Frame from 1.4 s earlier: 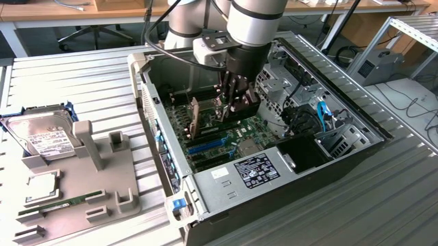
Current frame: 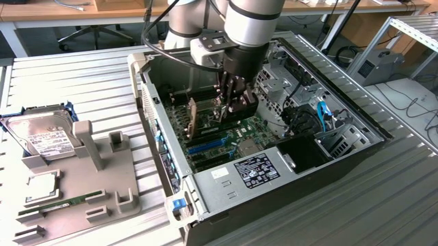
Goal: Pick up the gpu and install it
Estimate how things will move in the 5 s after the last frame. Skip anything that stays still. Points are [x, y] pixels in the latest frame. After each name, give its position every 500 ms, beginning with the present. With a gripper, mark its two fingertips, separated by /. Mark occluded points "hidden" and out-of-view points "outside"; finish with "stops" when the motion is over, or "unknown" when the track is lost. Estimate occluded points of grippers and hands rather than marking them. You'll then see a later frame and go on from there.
graphics card with metal bracket: [222, 114] [222, 114] [221, 115] [220, 115] [219, 116] [218, 117] [217, 118] [216, 120] [215, 122] [214, 124] [213, 125]
gripper: [225, 109]/[229, 114] [225, 109]/[228, 114] [224, 109]/[228, 115] [224, 109]/[227, 115] [223, 110]/[226, 115] [221, 111]/[225, 116] [221, 112]/[224, 117] [219, 114]/[223, 120] [218, 116]/[222, 122] [218, 118]/[221, 123] [216, 120]/[219, 126]

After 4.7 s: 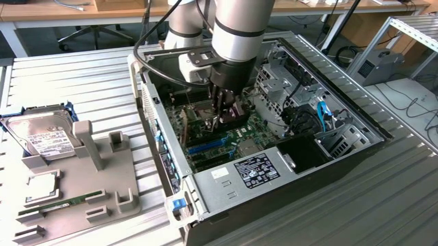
graphics card with metal bracket: [214, 124] [212, 126] [210, 128] [209, 130] [208, 131] [206, 133] [205, 134] [204, 136] stops
gripper: [217, 119]/[221, 124] [216, 121]/[219, 126] [214, 123]/[218, 128] [212, 125]/[215, 130] [209, 127]/[212, 132] [207, 129]/[210, 134] [206, 130]/[209, 136] stops

